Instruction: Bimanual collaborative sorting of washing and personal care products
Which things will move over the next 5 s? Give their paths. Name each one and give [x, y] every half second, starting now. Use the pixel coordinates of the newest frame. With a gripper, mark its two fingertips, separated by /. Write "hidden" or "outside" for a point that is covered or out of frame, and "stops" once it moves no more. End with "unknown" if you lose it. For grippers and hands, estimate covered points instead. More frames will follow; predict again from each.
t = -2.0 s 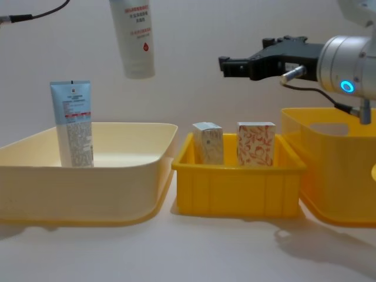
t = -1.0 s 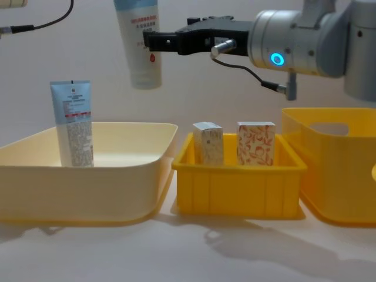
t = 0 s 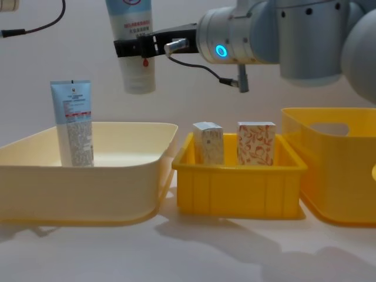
white and blue tube with red logo: [132, 38] [130, 39] [130, 39] [130, 39] [129, 40] [128, 40] [128, 40] [129, 40] [153, 29] [183, 16] [243, 15]
right gripper: [116, 49]/[118, 46] [103, 55]/[113, 51] [100, 54]/[112, 51] [104, 53]/[112, 51] [107, 52]/[113, 51] [109, 51]/[113, 50] [109, 51]/[113, 50] [109, 52]/[113, 50] [134, 41]/[137, 40] [165, 28]/[167, 27] [226, 30]/[229, 28]

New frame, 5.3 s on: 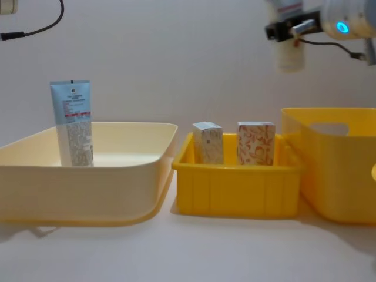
white and blue tube with red logo: [284, 16] [340, 34] [360, 50] [372, 67] hidden hidden hidden [359, 73] [345, 85] [340, 106] [344, 129]
right gripper: [268, 33]/[271, 31] [322, 50]/[326, 47] [346, 64]/[351, 60] [364, 77]/[369, 74] [372, 84]/[375, 80] [366, 81]/[369, 76] [346, 71]/[353, 67] [327, 66]/[336, 61] [321, 81]/[331, 73] [326, 106]/[331, 87] [341, 132]/[335, 102]

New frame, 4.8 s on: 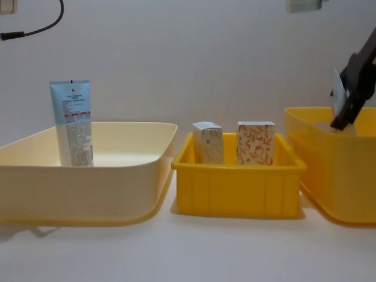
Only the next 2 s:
white and blue tube with red logo: [345, 123] [344, 130] [344, 130] [340, 163] hidden
right gripper: [336, 126]/[335, 95] [348, 133]/[339, 107] [359, 136]/[347, 114] [361, 137]/[348, 117] [363, 137]/[348, 118]

